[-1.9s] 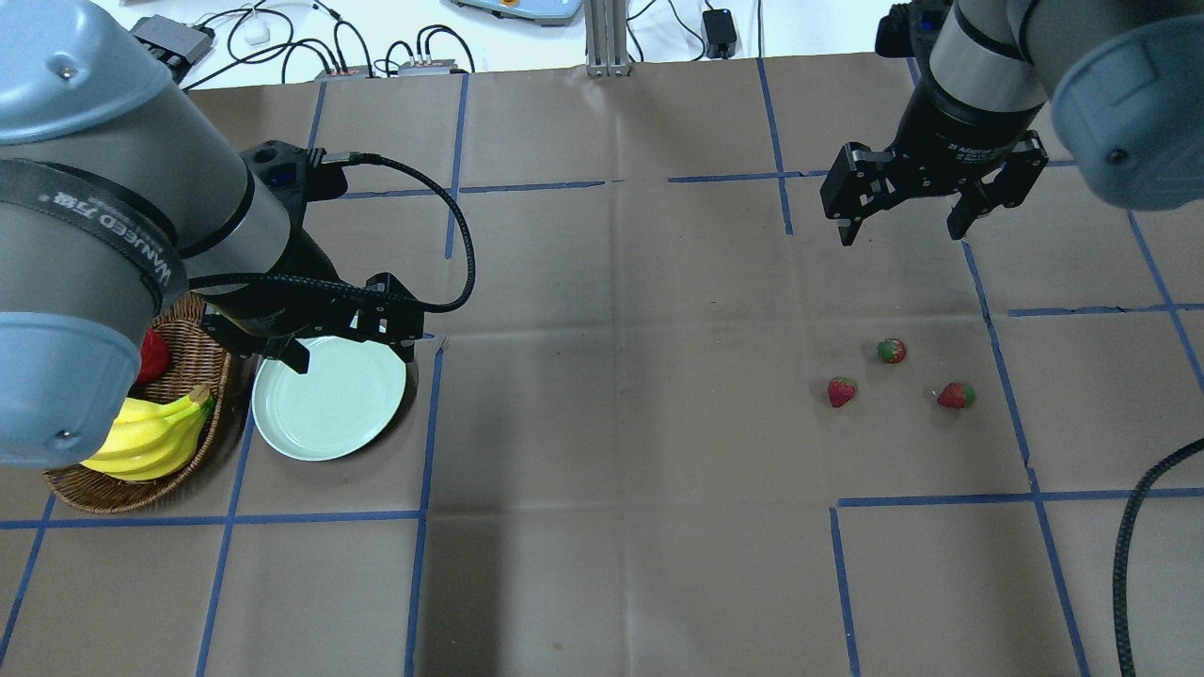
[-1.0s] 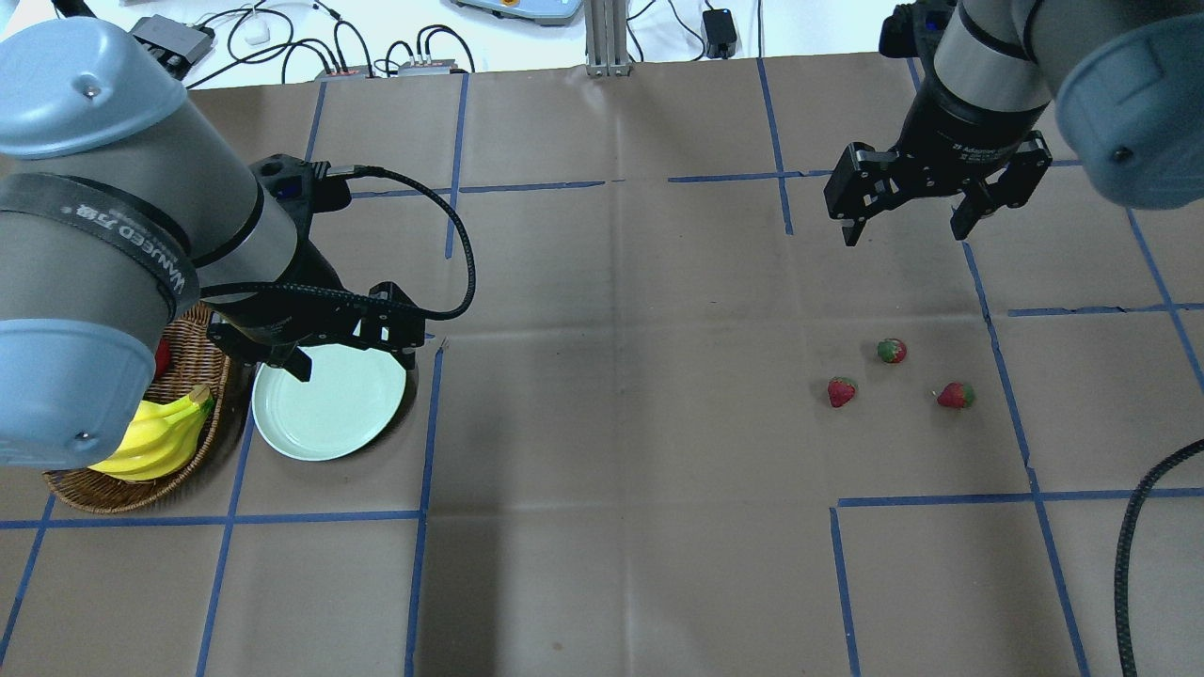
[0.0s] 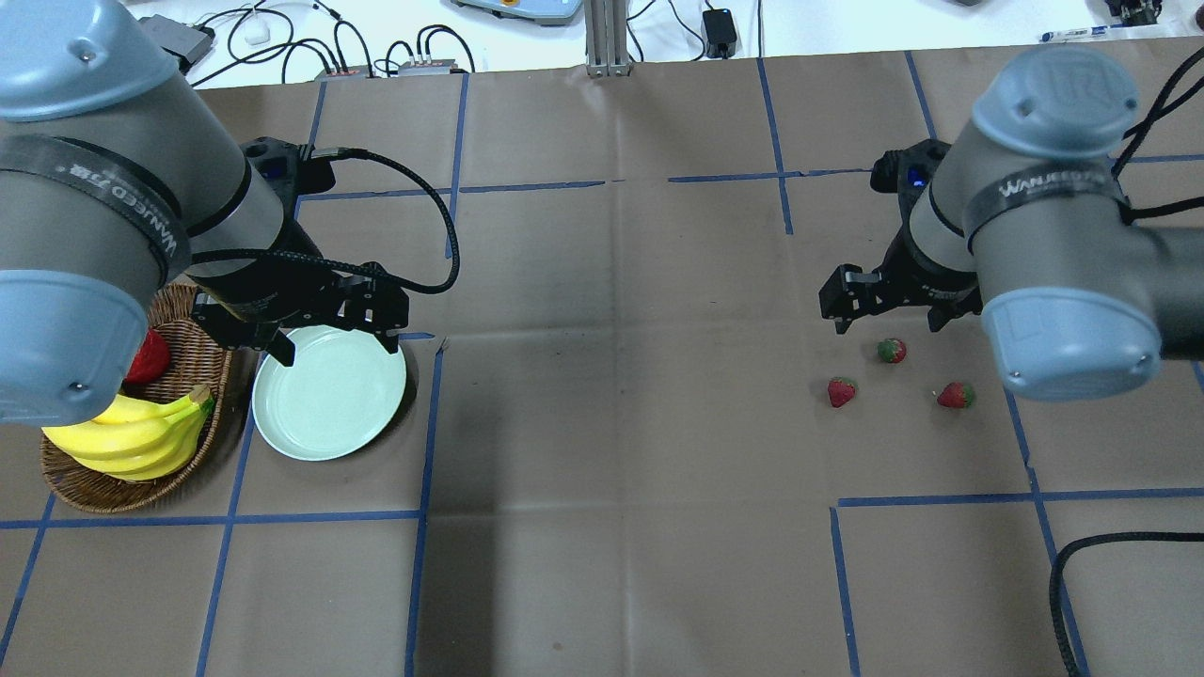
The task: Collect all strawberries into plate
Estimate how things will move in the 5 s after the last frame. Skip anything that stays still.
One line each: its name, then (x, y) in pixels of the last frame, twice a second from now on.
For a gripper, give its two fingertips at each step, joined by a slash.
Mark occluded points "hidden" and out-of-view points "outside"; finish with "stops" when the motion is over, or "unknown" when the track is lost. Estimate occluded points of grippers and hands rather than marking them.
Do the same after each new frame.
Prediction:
red strawberry: (841, 391) (841, 391) (841, 391) (841, 393) (844, 374) (849, 345) (787, 287) (644, 295) (612, 314) stops
robot's left gripper: (299, 358)/(393, 345) (299, 358)/(393, 345) (300, 359)/(394, 345) (302, 360)/(395, 346) (304, 361)/(397, 347) (307, 366)/(399, 353) (308, 366)/(400, 353) (308, 366)/(400, 353) (309, 366)/(401, 352) (308, 366)/(399, 353) (325, 372)/(413, 358)
robot's right gripper: (842, 325)/(927, 324) (819, 380)/(895, 380) (808, 392)/(879, 393) (816, 396)/(865, 396) (829, 383)/(855, 383) (836, 351)/(860, 351) (785, 285)/(811, 286) (624, 290)/(647, 293) (598, 316)/(620, 319) (598, 297)/(650, 304) (702, 258)/(780, 261)

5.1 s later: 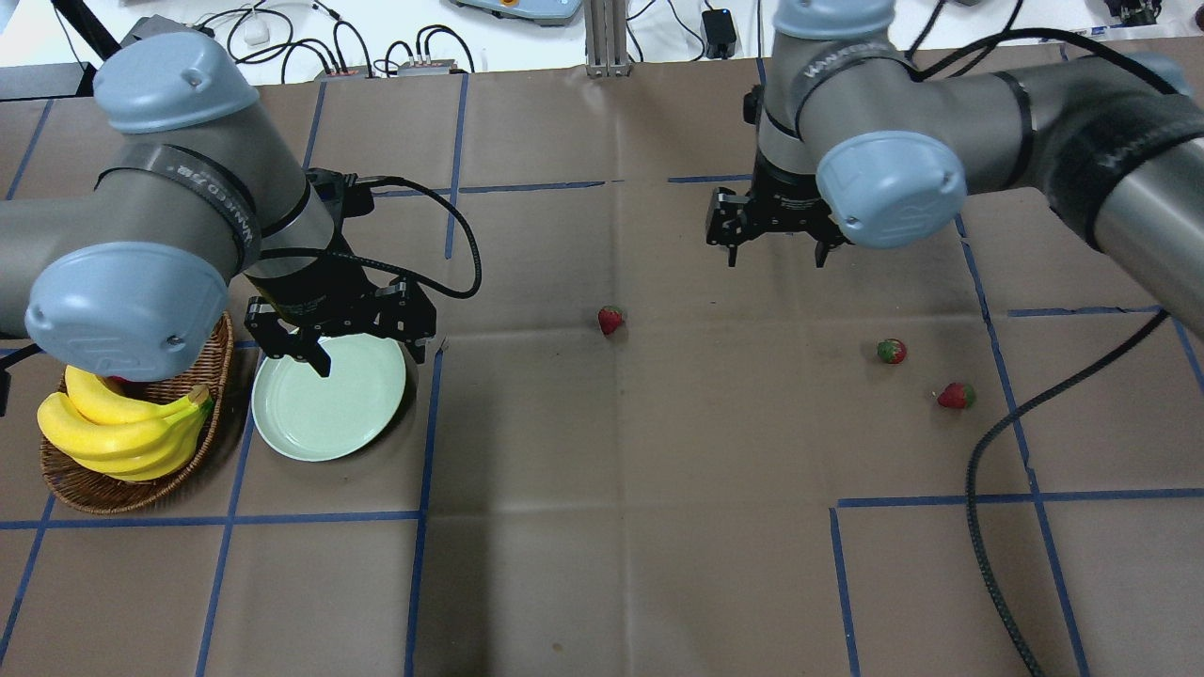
red strawberry: (611, 320) (611, 320) (611, 320) (611, 320) (611, 320) (607, 316) (569, 307) (441, 311) (369, 355) (311, 392) (314, 393)
red strawberry with green top: (892, 350) (892, 350) (892, 350) (894, 351) (896, 351) (901, 330) (902, 285) (830, 267) (718, 282) (622, 297) (604, 305)
robot's left gripper: (334, 370)/(419, 356) (419, 336)/(494, 320) (518, 297)/(586, 286) (558, 301)/(621, 294) (575, 316)/(636, 311) (590, 318)/(628, 314) (567, 300)/(589, 299) (418, 316)/(442, 319) (321, 379)/(343, 384) (301, 388)/(328, 394) (281, 379)/(338, 391)
robot's right gripper: (734, 259)/(814, 261) (869, 299)/(945, 298) (873, 351)/(941, 350) (860, 356)/(927, 354) (869, 355)/(910, 353) (882, 336)/(908, 334) (897, 283)/(925, 282) (805, 271)/(833, 272) (667, 294)/(694, 297) (610, 299)/(634, 302) (591, 305)/(624, 309)

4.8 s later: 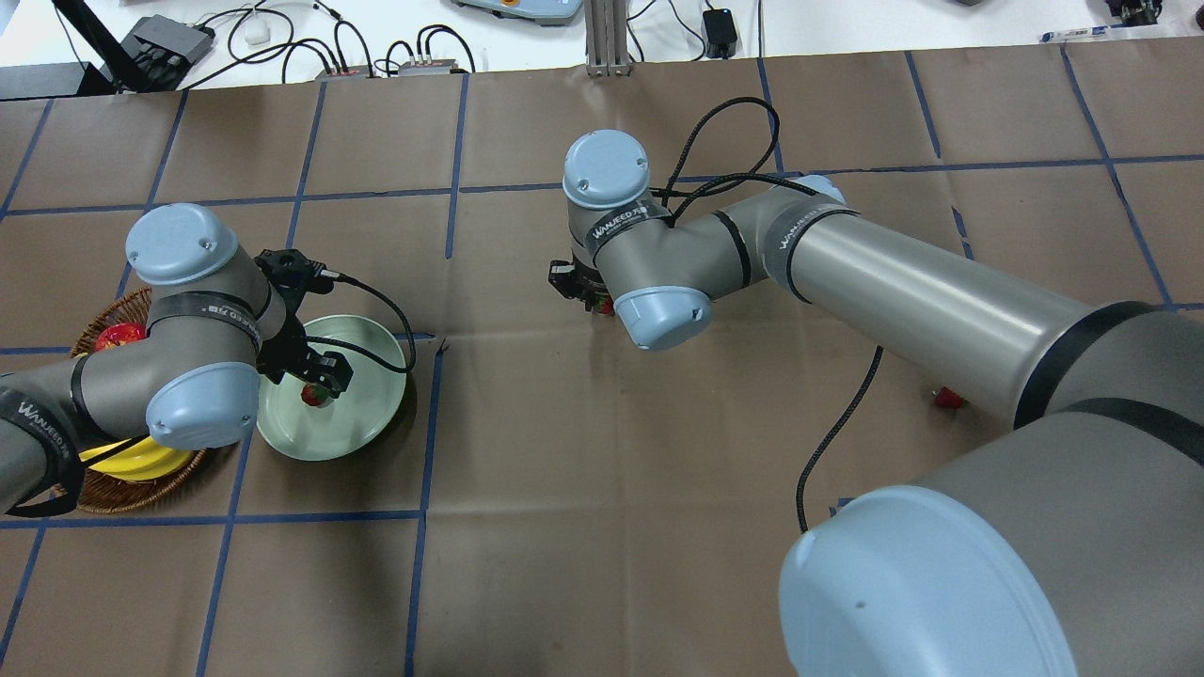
red strawberry with green top: (604, 305) (604, 306) (606, 307) (608, 307) (608, 307) (608, 307) (608, 307) (573, 289) (444, 334) (359, 373) (349, 386)
red strawberry: (954, 395) (954, 395) (954, 395) (954, 395) (954, 395) (954, 395) (954, 395) (951, 396) (955, 389) (917, 363) (826, 318)
robot's left gripper: (290, 384)/(333, 393) (280, 371)/(345, 382) (314, 355)/(382, 361) (433, 317)/(501, 311) (547, 290)/(612, 284) (571, 303)/(634, 294) (582, 309)/(627, 303) (570, 292)/(593, 290) (426, 326)/(451, 330) (336, 385)/(360, 390) (316, 392)/(363, 400)
robot's right gripper: (594, 303)/(621, 306) (588, 291)/(649, 298) (677, 239)/(753, 245) (842, 255)/(923, 250) (938, 336)/(1017, 330) (924, 381)/(996, 374) (914, 396)/(983, 390) (922, 399)/(970, 395) (933, 395)/(959, 393) (952, 361)/(979, 359) (912, 292)/(941, 291)

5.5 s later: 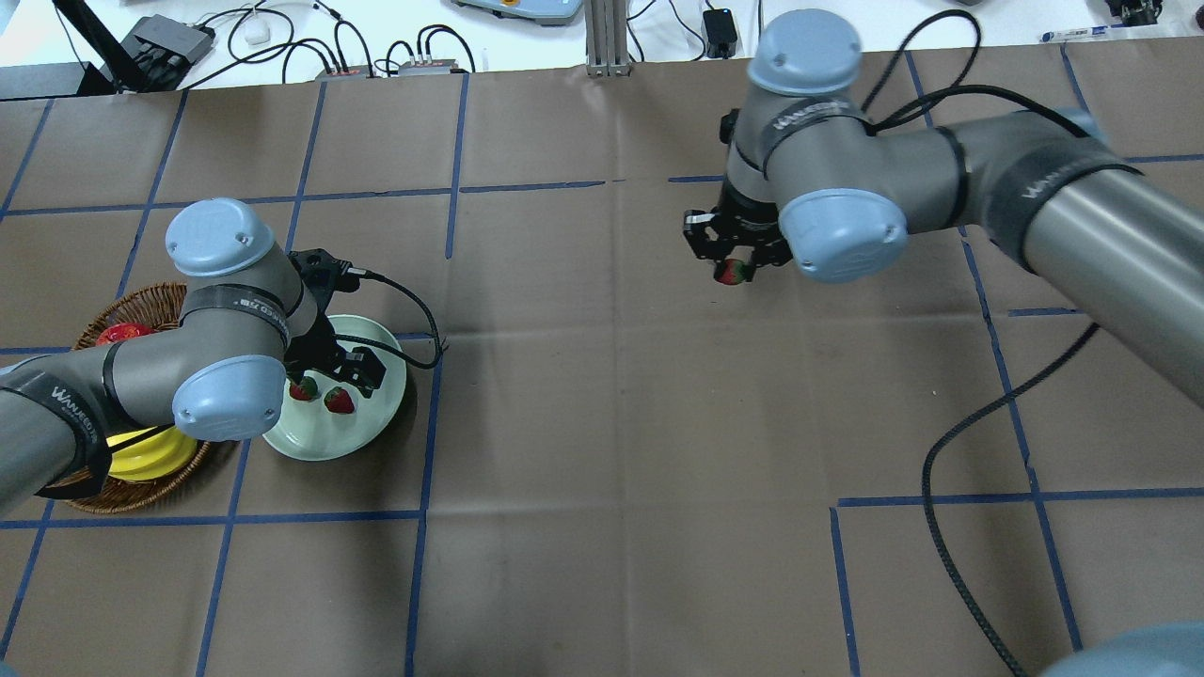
red strawberry: (732, 271) (687, 288) (643, 305) (609, 318) (609, 318) (609, 318) (609, 319) (609, 305) (576, 283) hidden (335, 367)
robot's left gripper: (303, 382)/(368, 393) (317, 370)/(382, 377) (350, 358)/(415, 359) (396, 337)/(463, 335) (481, 320)/(547, 318) (561, 315)/(625, 315) (578, 326)/(637, 327) (597, 315)/(627, 315) (576, 284)/(603, 284) (417, 324)/(444, 329) (324, 359)/(351, 367)
robot's right gripper: (723, 271)/(750, 274) (615, 296)/(639, 300) (597, 314)/(624, 318) (604, 276)/(674, 288) (738, 234)/(822, 239) (838, 269)/(936, 273) (849, 246)/(952, 251) (852, 226)/(956, 230) stops

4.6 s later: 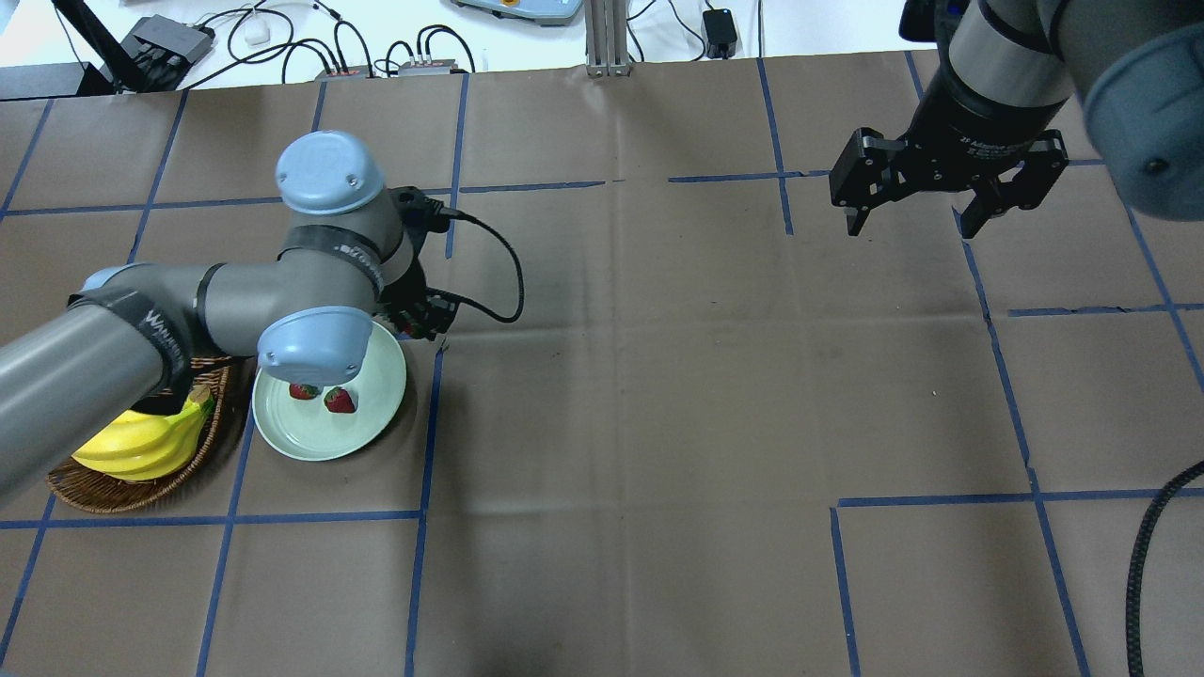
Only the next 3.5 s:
robot's left gripper: (402, 329)/(429, 335) (321, 361)/(349, 369) (309, 353)/(372, 367) (369, 308)/(440, 313) (366, 241)/(459, 240) (331, 232)/(433, 222) (291, 232)/(392, 218) (289, 267)/(390, 253)

